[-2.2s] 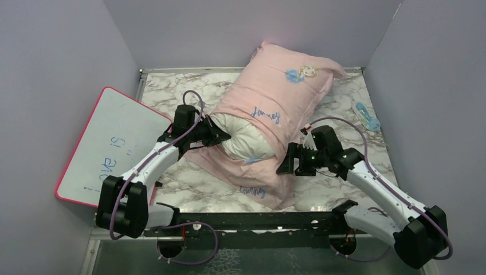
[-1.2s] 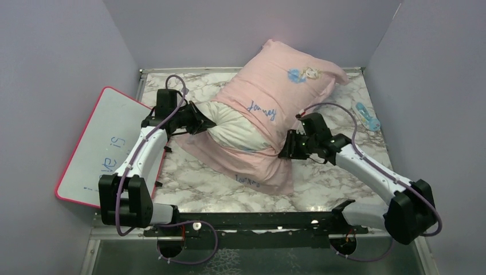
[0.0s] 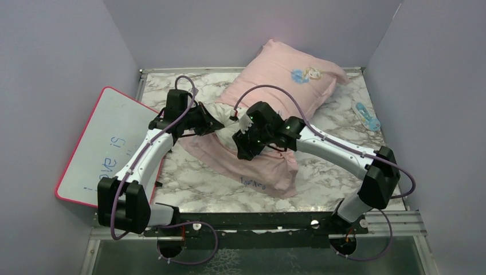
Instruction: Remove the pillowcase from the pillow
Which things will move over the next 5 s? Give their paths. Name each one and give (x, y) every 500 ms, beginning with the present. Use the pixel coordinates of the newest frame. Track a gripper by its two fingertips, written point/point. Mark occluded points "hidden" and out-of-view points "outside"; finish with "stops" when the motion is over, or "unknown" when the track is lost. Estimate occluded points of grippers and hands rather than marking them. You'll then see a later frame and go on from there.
white pillow: (271, 103) (274, 105) (284, 110) (288, 113) (289, 113) (289, 113) (289, 113) (288, 113) stops
pink printed pillowcase: (270, 115) (271, 119) (280, 124) (285, 126) (286, 126) (286, 126) (286, 126) (285, 126) stops
robot's left gripper: (224, 126)/(224, 126) (226, 127)/(226, 127) (232, 127)/(232, 127) (229, 124)/(229, 124) (227, 125)/(227, 125) (226, 124)/(226, 124) (226, 124)/(226, 124) (221, 120)/(221, 120) (218, 115)/(218, 115) (202, 127)/(211, 116) (220, 149)/(231, 141)
robot's right gripper: (238, 158)/(244, 150) (241, 173)/(243, 167) (236, 181)/(239, 173) (230, 173)/(232, 170) (230, 174)/(233, 169) (227, 174)/(232, 167) (234, 167)/(235, 166) (235, 174)/(235, 174) (235, 188)/(235, 188) (232, 182)/(232, 182) (230, 179)/(230, 179)

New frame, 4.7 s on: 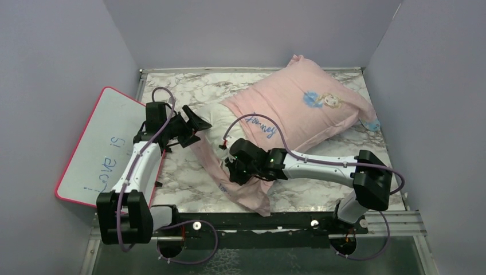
white pillow: (283, 113) (285, 112) (288, 110) (282, 109) (277, 110) (273, 112) (267, 114) (269, 115) (271, 116) (272, 115) (271, 108)
pink printed pillowcase: (286, 122) (286, 122) (286, 120) (286, 116) (283, 114) (283, 110) (283, 109) (283, 109) (284, 109) (285, 108) (289, 105)
robot's left gripper: (201, 136)/(211, 125) (230, 147)/(233, 145) (238, 125)/(238, 125) (217, 119)/(217, 119) (212, 118)/(212, 118) (207, 118)/(207, 118) (204, 125)/(204, 125) (200, 139)/(207, 128) (191, 158)/(204, 145) (226, 156)/(227, 156) (219, 110)/(219, 110)
robot's right gripper: (231, 180)/(231, 180) (231, 179)/(231, 179) (230, 185)/(230, 185) (232, 179)/(232, 179) (232, 182)/(232, 182) (233, 177)/(239, 172) (244, 168)/(262, 157) (237, 170)/(246, 167) (242, 164)/(242, 164) (247, 164)/(247, 164) (260, 151)/(260, 151)

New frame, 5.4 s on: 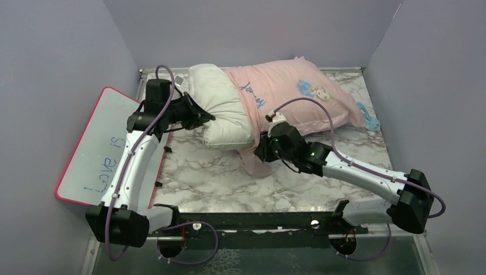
white pillow: (270, 103) (265, 117) (263, 122) (265, 125) (268, 129) (272, 135) (271, 136) (268, 135) (267, 133) (262, 132) (258, 128)
pink printed pillowcase: (292, 102) (284, 109) (283, 113) (284, 113) (285, 117) (290, 119) (293, 123) (296, 127) (300, 129) (294, 129) (286, 125)
robot's left gripper: (214, 117)/(214, 117) (213, 156)/(213, 156) (195, 156)/(212, 144) (184, 126)/(202, 114) (205, 127)/(205, 127) (215, 142)/(215, 142) (211, 142)/(211, 142) (199, 123)/(199, 123) (191, 112)/(191, 112) (188, 115)/(188, 115) (186, 93)/(197, 88)
robot's right gripper: (255, 151)/(259, 150) (246, 123)/(263, 117) (248, 125)/(250, 123) (253, 143)/(253, 143) (243, 132)/(255, 126) (217, 102)/(233, 93) (239, 108)/(239, 108) (265, 87)/(265, 87) (271, 88)/(271, 88) (279, 93)/(289, 92) (279, 144)/(288, 142)

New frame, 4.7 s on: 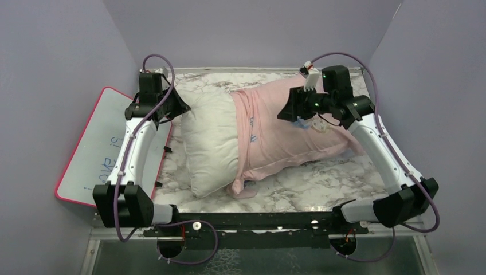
white pillow: (259, 131) (258, 125) (256, 119) (254, 113) (256, 108) (261, 106) stops
pink printed pillowcase: (290, 128) (284, 124) (280, 118) (277, 113) (276, 109) (286, 106) (289, 106) stops
robot's left gripper: (190, 107)/(190, 107) (175, 96)/(194, 87) (167, 142)/(186, 130) (200, 170)/(211, 156) (202, 146)/(208, 137) (218, 140)/(218, 140) (218, 140)/(218, 140) (215, 139)/(215, 139) (208, 135)/(208, 135) stops
robot's right gripper: (278, 116)/(288, 113) (278, 152)/(288, 153) (270, 132)/(280, 137) (268, 126)/(278, 131) (266, 127)/(276, 131) (266, 138)/(277, 140) (258, 141)/(266, 148) (259, 132)/(259, 132) (283, 126)/(283, 126) (266, 137)/(273, 144) (250, 137)/(254, 141)

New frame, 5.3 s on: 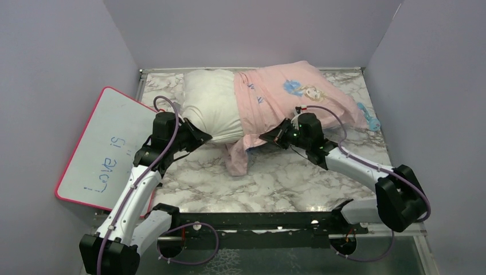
white pillow: (264, 103) (270, 106) (267, 105) (264, 92) (263, 92) (263, 92) (263, 90) (262, 87) (262, 90) (258, 105) (255, 116)
pink printed pillowcase: (290, 104) (300, 105) (298, 106) (299, 97) (301, 96) (302, 94) (302, 92) (302, 88) (300, 88) (291, 102) (286, 111)
robot's left gripper: (210, 136)/(210, 136) (210, 133)/(210, 133) (211, 130)/(211, 130) (215, 91)/(215, 91) (214, 97)/(214, 97) (214, 95)/(214, 95) (214, 94)/(214, 94) (214, 94)/(214, 94) (214, 98)/(214, 98) (211, 136)/(211, 136) (186, 148)/(204, 136)
robot's right gripper: (262, 136)/(262, 136) (284, 133)/(284, 133) (264, 137)/(271, 142) (261, 115)/(261, 115) (273, 125)/(280, 128) (241, 147)/(256, 144) (229, 124)/(248, 128) (244, 116)/(262, 126) (255, 126)/(276, 128) (263, 119)/(284, 117) (250, 88)/(269, 86)

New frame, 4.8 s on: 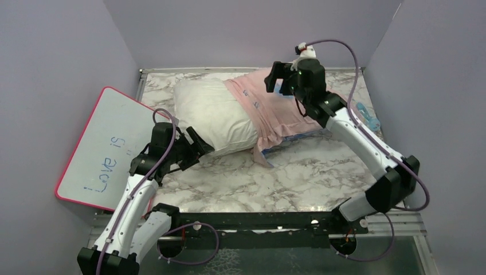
white pillow: (255, 115) (255, 120) (254, 126) (254, 126) (256, 128) (258, 135) (255, 142) (259, 141) (260, 142) (257, 143) (255, 143)
pink printed pillowcase: (286, 111) (288, 113) (291, 116) (291, 116) (289, 117) (292, 122) (285, 125) (291, 128) (291, 130) (288, 131) (286, 129)
robot's left gripper: (200, 159)/(213, 148) (169, 113)/(191, 102) (195, 66)/(216, 64) (203, 100)/(216, 97) (214, 94)/(214, 94) (218, 99)/(218, 99) (217, 109)/(217, 109) (215, 109)/(215, 109) (211, 108)/(211, 108) (214, 110)/(214, 110) (214, 111)/(214, 111)
robot's right gripper: (264, 81)/(286, 81) (257, 114)/(272, 113) (256, 126)/(269, 125) (256, 125)/(269, 125) (258, 123)/(274, 122) (274, 87)/(296, 86) (240, 89)/(257, 82) (278, 81)/(278, 81) (286, 82)/(287, 82) (260, 82)/(274, 77) (251, 100)/(255, 98)

